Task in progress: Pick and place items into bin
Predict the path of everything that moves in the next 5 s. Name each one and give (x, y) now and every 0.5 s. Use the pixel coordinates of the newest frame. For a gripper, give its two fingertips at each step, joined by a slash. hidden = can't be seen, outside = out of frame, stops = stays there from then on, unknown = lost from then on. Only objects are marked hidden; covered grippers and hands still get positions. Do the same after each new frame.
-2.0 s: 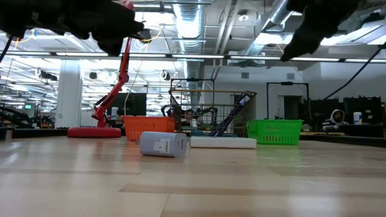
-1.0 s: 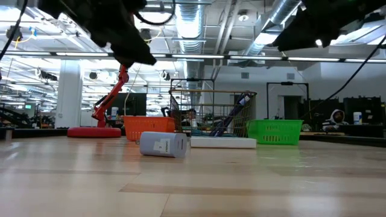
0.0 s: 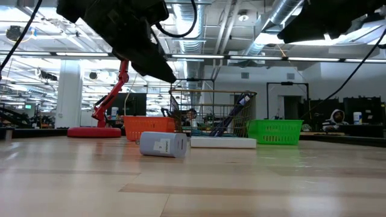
lavender USB charger: (163, 145) (163, 145) (163, 145) (163, 145) (163, 145) (163, 145) (163, 142) (162, 138) (158, 145) (155, 146) (154, 146)
robot's left gripper: (175, 80)/(171, 75) (172, 80)/(168, 71) (166, 88)/(158, 78) (171, 79)/(164, 70) (177, 116)/(164, 110) (172, 119)/(157, 113) (169, 131)/(152, 124) (171, 134)/(156, 130) (173, 134)/(159, 132) (164, 134)/(146, 130) (163, 148)/(142, 146)

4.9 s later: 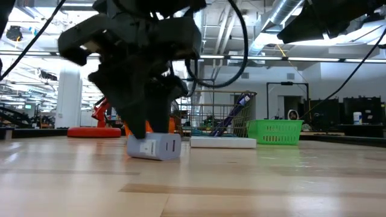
lavender USB charger: (154, 146) (153, 146) (164, 135) (188, 102) (195, 68) (207, 19) (215, 0) hidden hidden hidden hidden
robot's left gripper: (162, 140)/(143, 137) (164, 153)/(144, 152) (173, 143)/(158, 141) (195, 108)/(184, 110) (203, 70)/(195, 75) (215, 22)/(210, 29) outside stops
robot's right gripper: (280, 37)/(285, 39) (280, 37)/(285, 40) (280, 37)/(285, 39) (278, 32)/(283, 37) (273, 20)/(279, 30) outside/(269, 0) outside outside outside/(230, 0) outside/(217, 1) outside

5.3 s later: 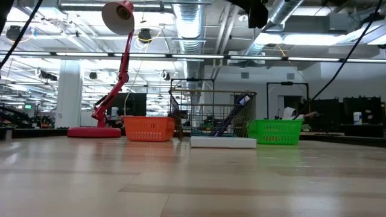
lavender USB charger: hidden hidden hidden (276, 99) (275, 113) (274, 126) (274, 135) hidden hidden hidden hidden
metal wire basket: (212, 115) (212, 115) (212, 115) (212, 115) (212, 115) (212, 115) (212, 115) (212, 115) (212, 115) (212, 115) (200, 115)
orange plastic basket: (149, 128) (149, 128) (149, 128) (149, 128) (149, 128) (149, 128) (149, 128) (149, 128) (149, 128) (149, 128) (137, 128)
dark blue bundled cable: (230, 116) (230, 116) (230, 116) (230, 116) (230, 116) (230, 116) (230, 116) (230, 116) (230, 116) (230, 116) (218, 117)
robot's left gripper: outside outside outside outside outside (125, 13)/(124, 10) (124, 15)/(123, 11) (121, 16)/(117, 11) (121, 15)/(117, 6) (127, 10)/outside (127, 10)/outside
robot's right gripper: outside (221, 22)/(223, 28) (259, 63)/(262, 65) (269, 94)/(273, 95) (270, 113)/(274, 113) (267, 114)/(277, 113) (267, 108)/(277, 109) (262, 69)/(268, 78) (258, 78)/(257, 85) (240, 97)/(240, 97) (242, 136)/(242, 136)

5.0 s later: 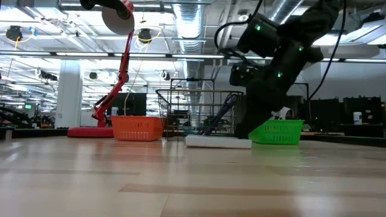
flat white box: (218, 142) (229, 143) (242, 148) (250, 150) stops
robot's left gripper: (127, 10)/outside (127, 10)/outside (134, 22)/(134, 13) (162, 52)/(160, 50) (172, 69)/(168, 66) (168, 75)/(160, 77) (183, 121)/(166, 137) (198, 122)/(178, 139) (202, 133)/(181, 151) stops
robot's right gripper: (242, 136)/(242, 136) (253, 138)/(253, 138) (280, 140)/(280, 140) (281, 148)/(281, 148) (285, 152)/(285, 152) (285, 153)/(285, 153) (284, 153)/(284, 153) (285, 152)/(285, 152) (282, 154)/(282, 154) stops

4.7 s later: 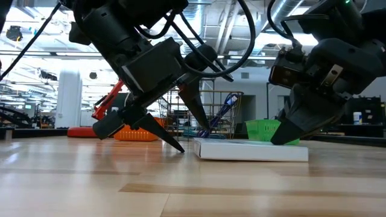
flat white box: (250, 150) (252, 149) (253, 147) (253, 146) (256, 140) (234, 105) (212, 69) (153, 47) (125, 64) (130, 92) (134, 98)
robot's left gripper: (205, 133)/(183, 152) (205, 133)/(183, 152) (212, 131)/(189, 151) (230, 144)/(207, 166) (239, 138)/(223, 157) (231, 135)/(229, 138) (209, 79)/(208, 82) (150, 23)/(150, 24) (123, 62)/(123, 62) (128, 88)/(127, 89) (134, 92)/(133, 93)
robot's right gripper: (283, 155)/(283, 155) (284, 155)/(284, 155) (286, 155)/(286, 155) (287, 155)/(287, 155) (287, 155)/(287, 155) (298, 146)/(298, 146) (287, 68)/(287, 68) (290, 55)/(290, 55) (291, 59)/(291, 59) (293, 62)/(293, 62) (293, 62)/(293, 62)

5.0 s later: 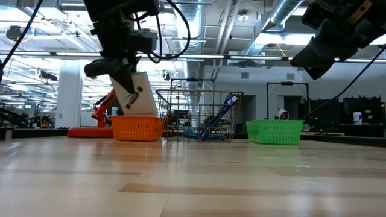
flat white box: (134, 98) (133, 106) (134, 115) (136, 123) hidden hidden hidden hidden hidden hidden hidden
robot's left gripper: (134, 92)/(133, 93) (136, 89)/(132, 95) (136, 87)/(131, 94) (144, 54)/(142, 63) (151, 33)/(151, 42) outside outside (116, 43)/(113, 38) (110, 65)/(107, 61) (110, 66)/(107, 62) (105, 83)/(102, 82)
robot's right gripper: (293, 62)/(293, 62) (293, 62)/(293, 62) (293, 62)/(293, 62) (293, 62)/(293, 62) (293, 62)/(293, 62) (285, 3)/(285, 3) (311, 17)/(311, 17) (324, 21)/(324, 21) (322, 22)/(322, 22) (312, 40)/(312, 40) (308, 59)/(308, 59)

